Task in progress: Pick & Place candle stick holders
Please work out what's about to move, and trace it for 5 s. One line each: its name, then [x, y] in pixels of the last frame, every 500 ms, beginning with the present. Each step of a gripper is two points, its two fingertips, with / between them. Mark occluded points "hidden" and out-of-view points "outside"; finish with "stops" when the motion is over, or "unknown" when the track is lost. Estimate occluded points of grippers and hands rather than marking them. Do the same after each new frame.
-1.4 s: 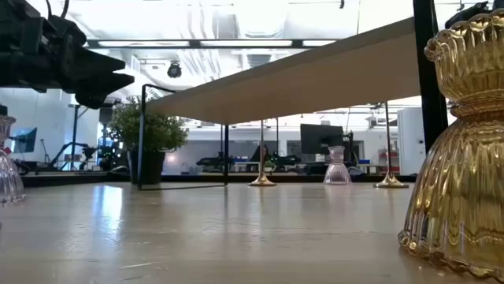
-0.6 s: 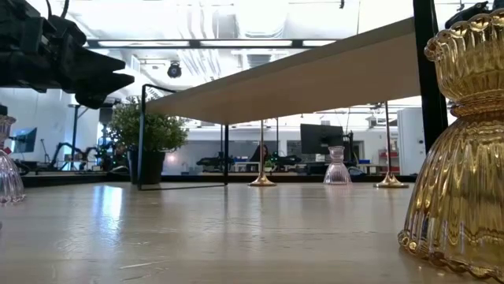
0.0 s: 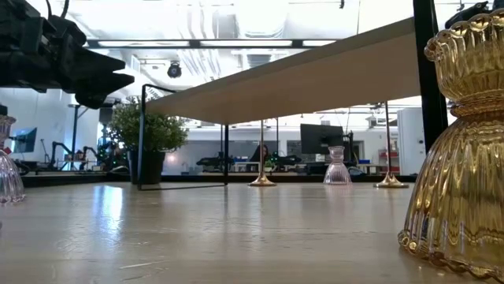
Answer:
robot's left gripper: [130, 82]/[122, 71] [131, 83]/[122, 72] [131, 75]/[123, 63] [126, 35]/[118, 19] [123, 27]/[114, 9] [120, 17]/outside [119, 14]/outside stops
robot's right gripper: [374, 95]/[374, 95] [374, 94]/[374, 94] [376, 71]/[376, 72] [392, 10]/[392, 10] [361, 36]/[361, 36] [367, 59]/[367, 59] [387, 75]/[387, 75] [399, 92]/[400, 92] [392, 104]/[398, 103] [390, 112]/[397, 111] [379, 110]/[387, 110]

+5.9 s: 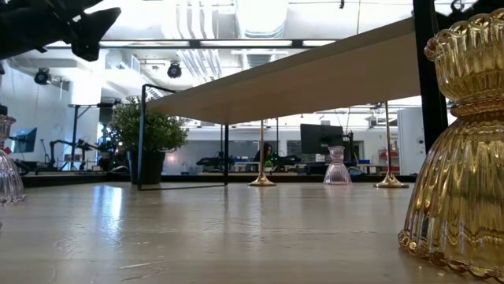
pink ribbed glass candlestick holder: [337, 166] [337, 166] [337, 166] [337, 166] [337, 166] [337, 166] [339, 166] [342, 166] [336, 112] [329, 59] [314, 30]
robot's left gripper: [121, 13]/outside [121, 14]/outside [121, 14]/outside [122, 17]/[112, 1] [123, 19]/[113, 3] [124, 21]/[113, 5] [124, 21]/[113, 5] [124, 21]/[113, 5] [123, 19]/[113, 3] [128, 8]/outside outside
robot's right gripper: [373, 99]/[379, 99] [358, 43]/[362, 46] [334, 23]/[338, 23] [313, 89]/[315, 89] [319, 138]/[321, 138] [319, 145]/[321, 145] [326, 154]/[327, 154] [327, 158]/[327, 158] [326, 134]/[326, 134] [328, 61]/[328, 61] [315, 8]/[315, 8]

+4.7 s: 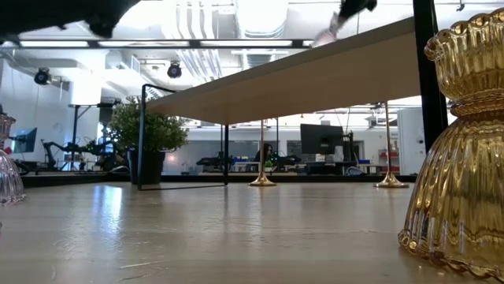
pink ribbed glass candlestick holder: [327, 37] [305, 25] [283, 13] [273, 11] [268, 10] [269, 11] [271, 12] [272, 13] [259, 27] [223, 42] [225, 58]
robot's left gripper: [148, 0]/outside outside [258, 3]/[270, 11] outside/[272, 1] outside outside outside outside [258, 11]/[267, 14] [221, 26]/[229, 24] [221, 51]/[228, 49]
robot's right gripper: [327, 32]/[327, 32] [307, 4]/[307, 5] [289, 7]/[289, 7] [282, 5]/[282, 5] [277, 2]/[277, 2] [277, 1]/[277, 1] [276, 0]/[277, 1] outside/[278, 1] outside outside outside

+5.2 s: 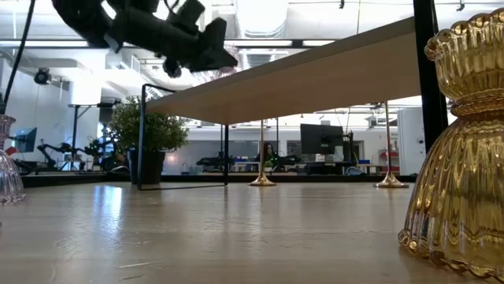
pink ribbed glass candlestick holder: [225, 65] [227, 79] [228, 88] stops
robot's left gripper: [227, 60]/[234, 58] [229, 78]/[236, 76] [226, 86]/[233, 83] [225, 88]/[233, 85] [228, 86]/[236, 83] [225, 87]/[239, 83] [218, 77]/[232, 72] [210, 58]/[211, 42] [183, 36]/[172, 13] [176, 36]/[166, 13] [177, 33]/[166, 13]
robot's right gripper: outside outside outside outside outside outside outside outside outside [449, 42]/[446, 47] outside

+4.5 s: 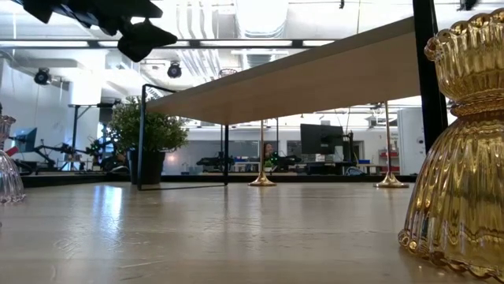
amber ribbed glass candlestick holder: hidden hidden hidden hidden hidden hidden hidden [347, 0] [302, 3] [294, 5] [294, 6]
robot's left gripper: [176, 36]/[166, 13] [177, 33]/[166, 13] [178, 32]/[166, 13] [178, 32]/[166, 12] [179, 34]/[167, 14] [180, 35]/[169, 16] [185, 18]/outside [204, 8]/outside [241, 11]/[250, 15] outside outside/[311, 5]
robot's right gripper: [449, 42]/[446, 47] outside outside outside outside outside outside outside [307, 2]/[306, 2] [301, 3]/[301, 3] [301, 3]/[301, 4]

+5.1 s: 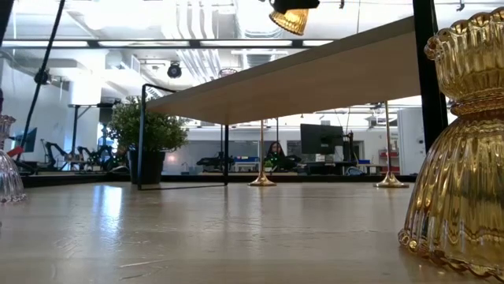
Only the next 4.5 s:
amber ribbed glass candlestick holder: [294, 6] [294, 7] [293, 12] [280, 10] [238, 17] [214, 35] [213, 50] [213, 62] [213, 70] [216, 75]
robot's left gripper: outside/[311, 4] outside/[310, 1] outside [287, 5]/[294, 8] outside [218, 32]/[224, 29] [220, 45]/[227, 41] [225, 54]/[231, 50] [225, 60]/[229, 56] [228, 59]/[230, 55]
robot's right gripper: [301, 4]/[301, 4] [302, 3]/[302, 3] [302, 1]/[302, 3] outside outside outside outside stops

